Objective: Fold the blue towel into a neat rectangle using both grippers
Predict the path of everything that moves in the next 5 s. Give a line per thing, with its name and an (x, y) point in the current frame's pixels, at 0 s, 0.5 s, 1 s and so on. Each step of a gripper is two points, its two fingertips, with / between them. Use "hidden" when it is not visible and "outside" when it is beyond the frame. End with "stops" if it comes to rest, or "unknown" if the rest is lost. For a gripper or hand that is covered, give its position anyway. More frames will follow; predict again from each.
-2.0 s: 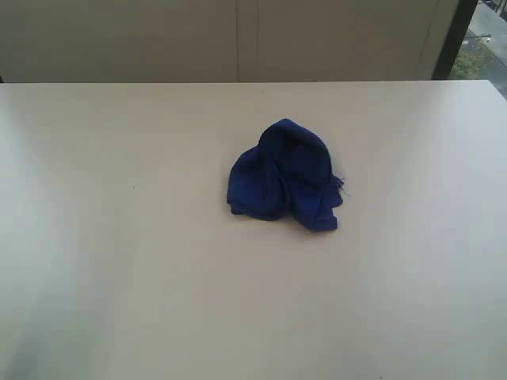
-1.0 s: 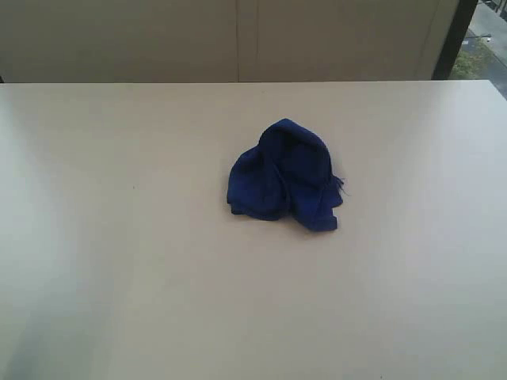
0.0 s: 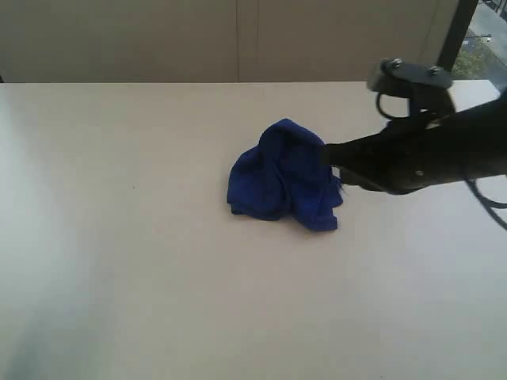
blue towel: (285, 177) (285, 177) (285, 177) (285, 177) (285, 176) (290, 181) (292, 182) (294, 183) (299, 188) stops
robot's right gripper: (344, 177)/(345, 177) (284, 194)/(294, 194) (284, 205)/(295, 207) (287, 206)/(290, 207) (288, 177)/(289, 177) (292, 206)/(293, 206) (297, 230)/(298, 230) (295, 186)/(296, 186) (296, 225)/(296, 224) (288, 214)/(308, 208) (301, 213)/(322, 210)

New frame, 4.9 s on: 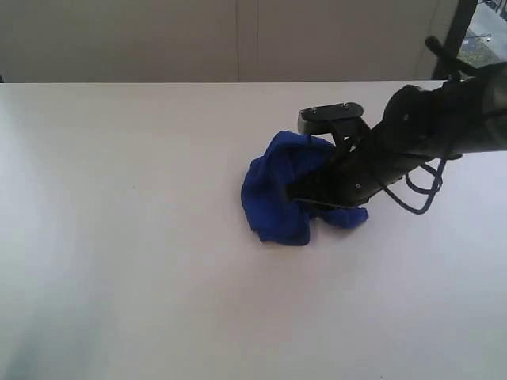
robot's right gripper: (301, 206)/(322, 202) (297, 223)/(318, 222) (298, 226)/(319, 224) (317, 210)/(338, 207) (297, 218)/(318, 213) (282, 237)/(303, 231) (287, 217)/(287, 217) (259, 223)/(260, 222) (245, 210)/(272, 206) (302, 199)/(319, 196) (326, 206)/(326, 206)

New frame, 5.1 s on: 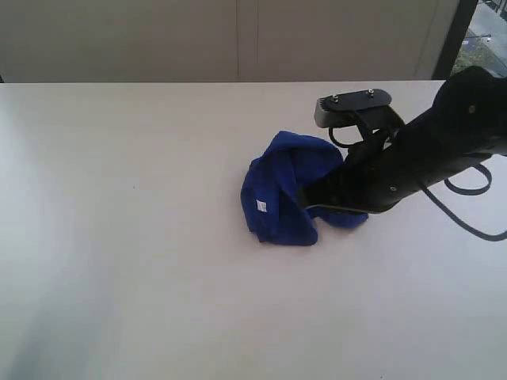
robot's left gripper: outside outside outside (53, 250)/(56, 250) (144, 247)/(147, 248) (146, 245)/(148, 245) (147, 241)/(150, 242) (210, 198)/(213, 198) (225, 212)/(248, 202) (227, 222)/(255, 206) (240, 223)/(264, 208)
robot's right gripper: (326, 206)/(326, 206) (326, 207)/(326, 207) (326, 219)/(326, 218) (325, 216)/(326, 216) (312, 226)/(330, 222) (298, 231)/(317, 226) (306, 222)/(307, 222) (306, 196)/(307, 195) stops

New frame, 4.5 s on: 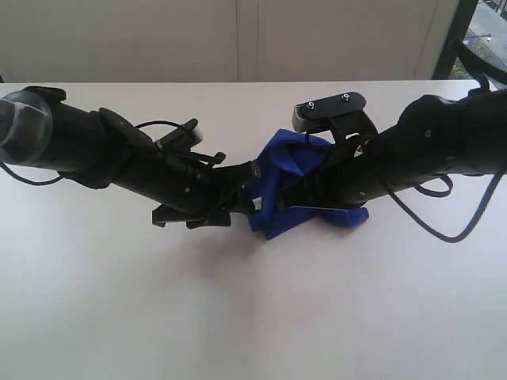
blue towel: (301, 184) (303, 187) (305, 189) (295, 213) (278, 251) (260, 289) (253, 295) (253, 278) (252, 264) (253, 241) (253, 234)
robot's left gripper: (227, 222)/(255, 206) (240, 223)/(264, 208) (256, 211)/(259, 210) (178, 191)/(181, 192) (66, 101)/(70, 104) outside outside (41, 127)/(44, 129) (57, 130)/(61, 132) (74, 123)/(77, 125) (71, 130)/(74, 131)
robot's right gripper: (306, 197)/(307, 197) (306, 198)/(307, 198) (306, 199)/(307, 199) (392, 185)/(393, 184) outside outside outside (450, 149)/(451, 149) (442, 144)/(443, 144) (443, 145)/(444, 145) (431, 145)/(431, 145)

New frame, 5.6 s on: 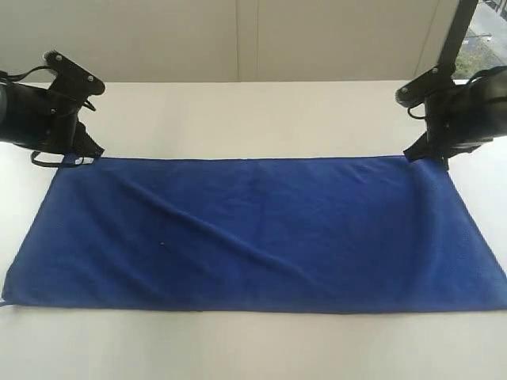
robot's left gripper: (35, 117)/(70, 133) (59, 121)/(62, 122) (68, 160)/(71, 161) (70, 173)/(73, 174) (57, 153)/(60, 154) (46, 199)/(49, 200) (35, 259)/(38, 260) (16, 272)/(19, 273) (23, 268)/(26, 269) (70, 212)/(73, 212) (52, 214)/(55, 215)
robot's right gripper: (449, 142)/(475, 130) (441, 135)/(441, 135) (434, 164)/(434, 164) (438, 170)/(438, 170) (456, 142)/(456, 142) (465, 198)/(465, 198) (467, 241)/(467, 241) (474, 258)/(474, 258) (482, 232)/(482, 232) (480, 233)/(480, 233) (475, 239)/(475, 239)

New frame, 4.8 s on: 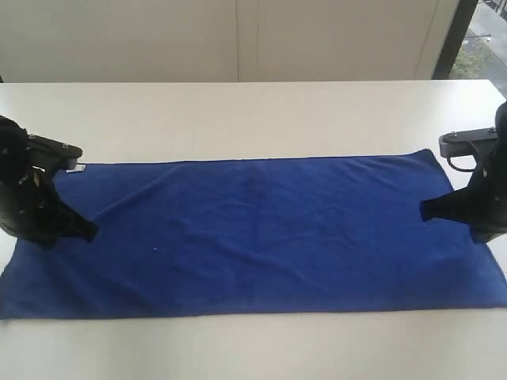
robot's left gripper: (48, 240)/(51, 241) (76, 184)/(79, 185) (87, 185)/(90, 185) (73, 185)/(76, 186) (70, 159)/(73, 159) (12, 180)/(16, 180) (9, 216)/(13, 216) outside outside outside outside
robot's right gripper: (477, 239)/(477, 239) (474, 238)/(474, 238) (472, 254)/(472, 254) (475, 262)/(475, 262) (477, 249)/(477, 249) (453, 202)/(453, 202) (449, 195)/(449, 195) (453, 194)/(454, 194) (449, 202)/(469, 204) (436, 209)/(471, 210) (432, 215)/(472, 216)

